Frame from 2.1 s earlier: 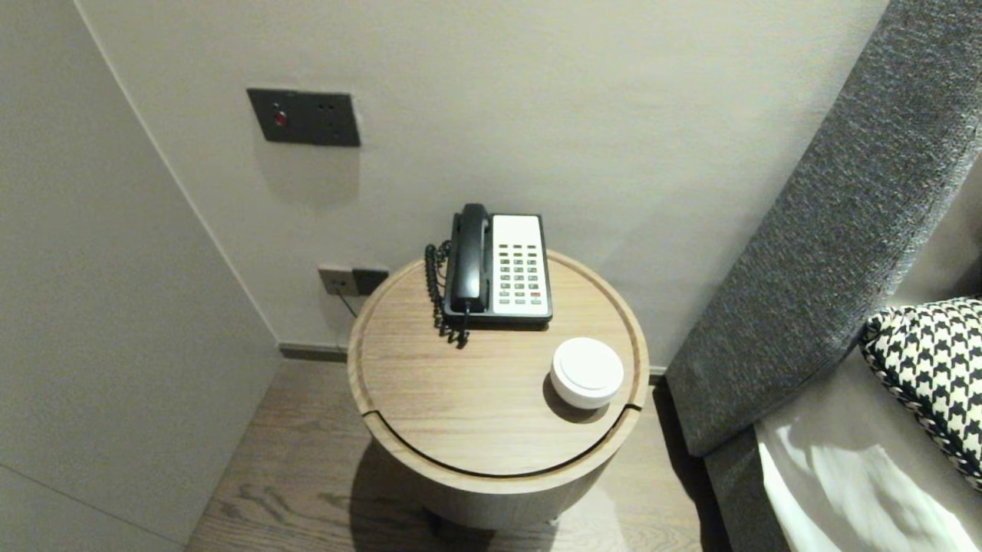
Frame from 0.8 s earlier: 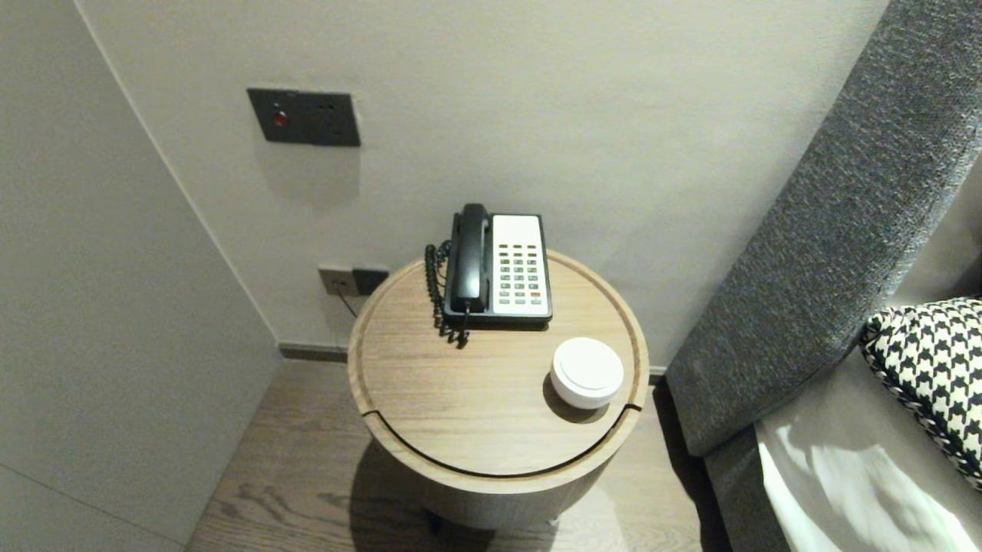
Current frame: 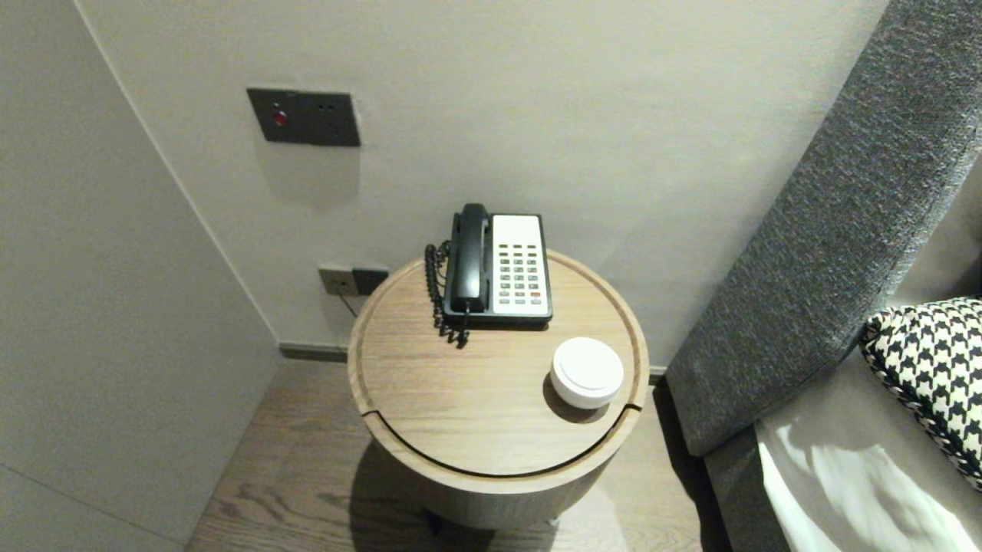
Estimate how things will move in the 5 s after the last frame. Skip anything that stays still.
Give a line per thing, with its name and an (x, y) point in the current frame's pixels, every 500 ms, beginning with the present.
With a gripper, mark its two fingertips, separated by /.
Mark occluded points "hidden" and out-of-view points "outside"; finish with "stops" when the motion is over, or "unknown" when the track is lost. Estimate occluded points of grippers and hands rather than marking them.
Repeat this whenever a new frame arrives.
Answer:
curved wooden drawer: (499, 448) (499, 448) (499, 448) (499, 448) (499, 448) (499, 448) (499, 448) (499, 448) (499, 448) (500, 464) (502, 502)
robot's right gripper: outside (960, 397)/(964, 399) (774, 429)/(777, 430) (683, 440)/(686, 440) (649, 445)/(652, 445) (621, 433)/(623, 434) (613, 438)/(615, 438) (608, 436)/(610, 437) (600, 439)/(603, 439) (603, 455)/(606, 455) (619, 492)/(621, 492)

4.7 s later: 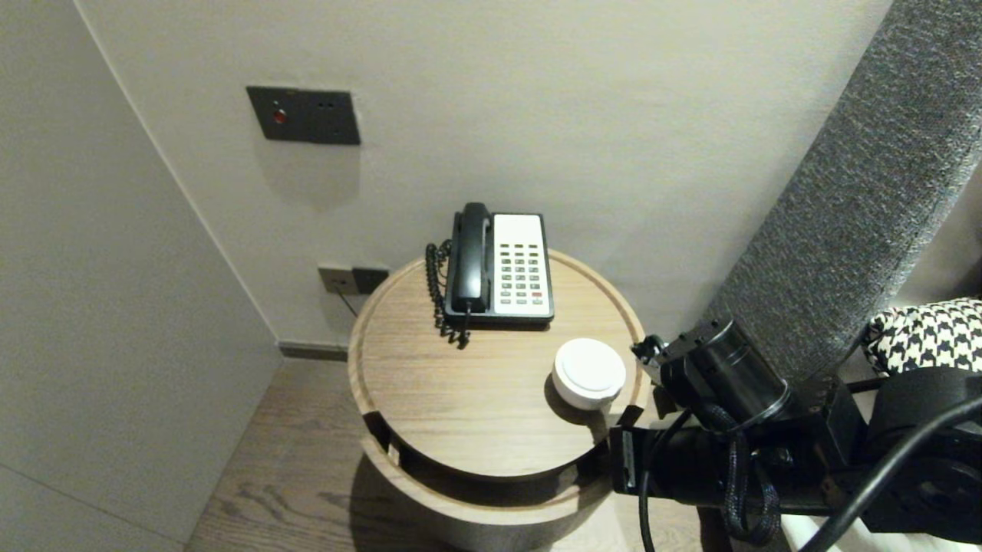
curved wooden drawer: (500, 474) (503, 516) (507, 534) stops
robot's right gripper: (607, 464)/(609, 464) (624, 503)/(626, 503) (639, 537)/(642, 537) outside outside outside (677, 545)/(680, 544) (698, 471)/(701, 470) (646, 393)/(649, 391) (608, 375)/(643, 361) (594, 381)/(654, 353)

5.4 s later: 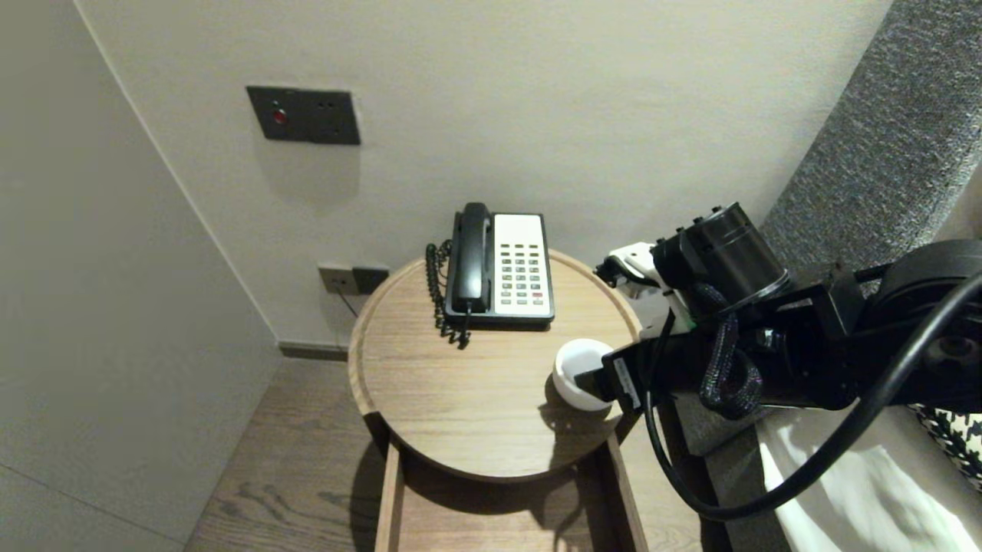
white round lidded container: (588, 374) (588, 374) (588, 374) (588, 374) (588, 374) (588, 374) (588, 374) (590, 369) (595, 361) (592, 384) (587, 468)
robot's right gripper: (580, 379)/(648, 348) (569, 378)/(641, 347) (564, 384)/(638, 351) (560, 390)/(633, 357) (550, 389)/(621, 357) (548, 391)/(619, 359) (546, 393)/(616, 360) (554, 391)/(609, 366) (557, 383)/(612, 359) (554, 391)/(616, 369) (538, 494)/(604, 452)

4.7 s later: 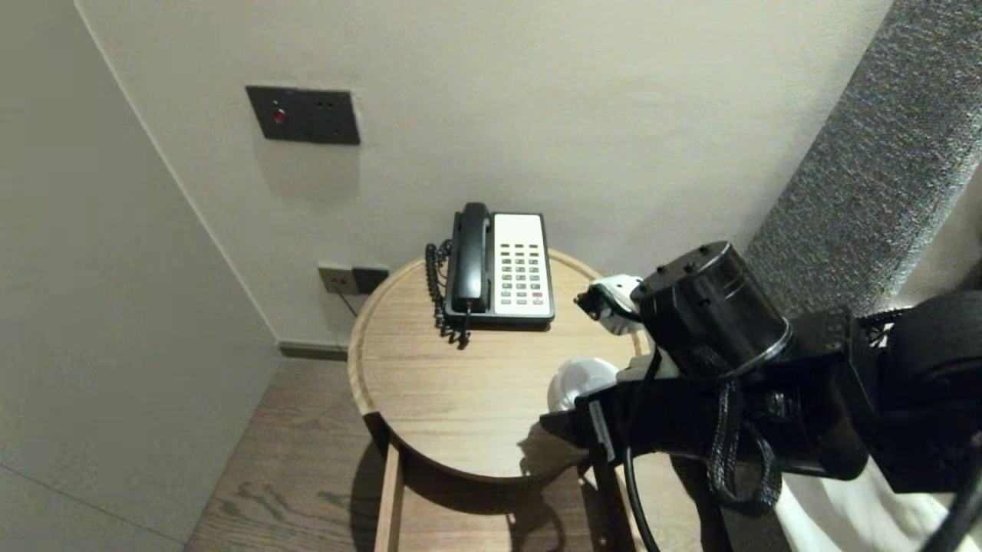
white round lidded container: (589, 399) (586, 502) (589, 541) hidden hidden hidden (509, 549) (504, 546) stops
robot's right gripper: (546, 415)/(610, 389) (540, 537)/(604, 484) outside/(610, 542) outside outside outside outside/(542, 542) outside/(529, 529) outside/(539, 526) outside/(534, 529) outside/(530, 531)

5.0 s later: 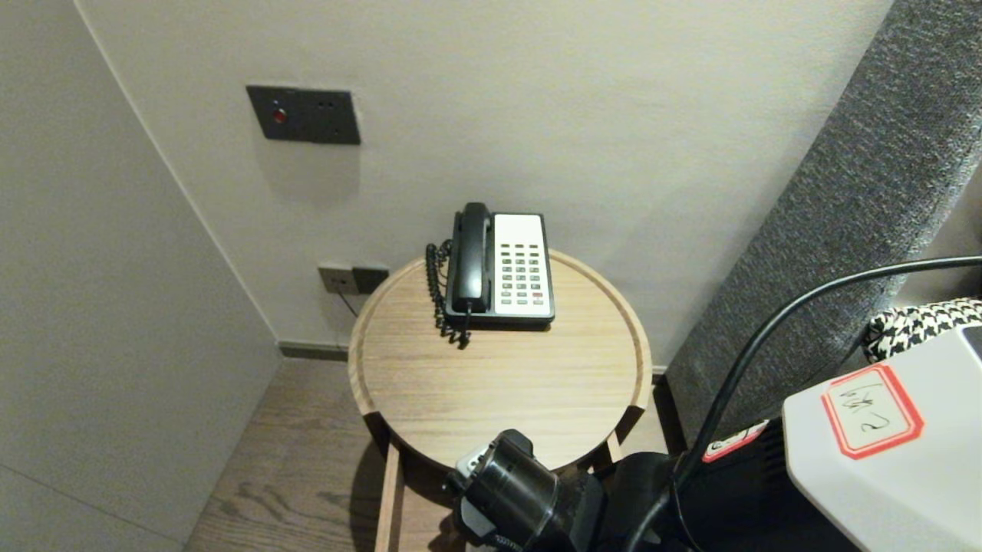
robot's right gripper: outside/(530, 531) outside/(524, 527) outside/(523, 526) outside/(525, 528) outside/(527, 530) outside/(531, 527) outside/(535, 519) outside/(549, 513) outside/(573, 502) outside/(592, 494) (595, 525)/(626, 503)

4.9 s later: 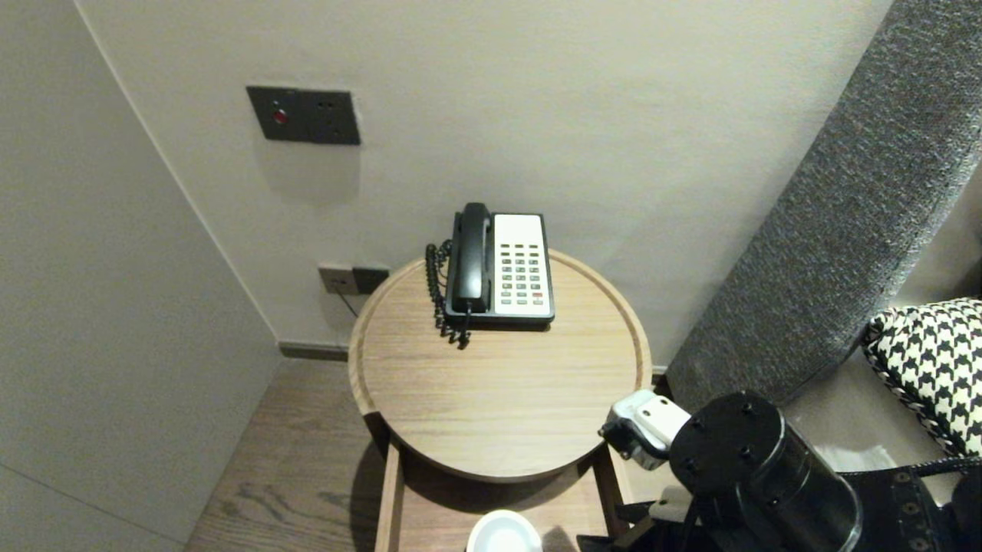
curved wooden drawer: (508, 540) (508, 540) (508, 540) (508, 540) (508, 540) (508, 540) (505, 529) (503, 514) (502, 499) (500, 483) (499, 466)
robot's right gripper: (583, 534)/(621, 505) (672, 504)/(674, 503) outside outside outside outside outside outside outside/(614, 550) (591, 520)/(593, 519) (580, 494)/(582, 493)

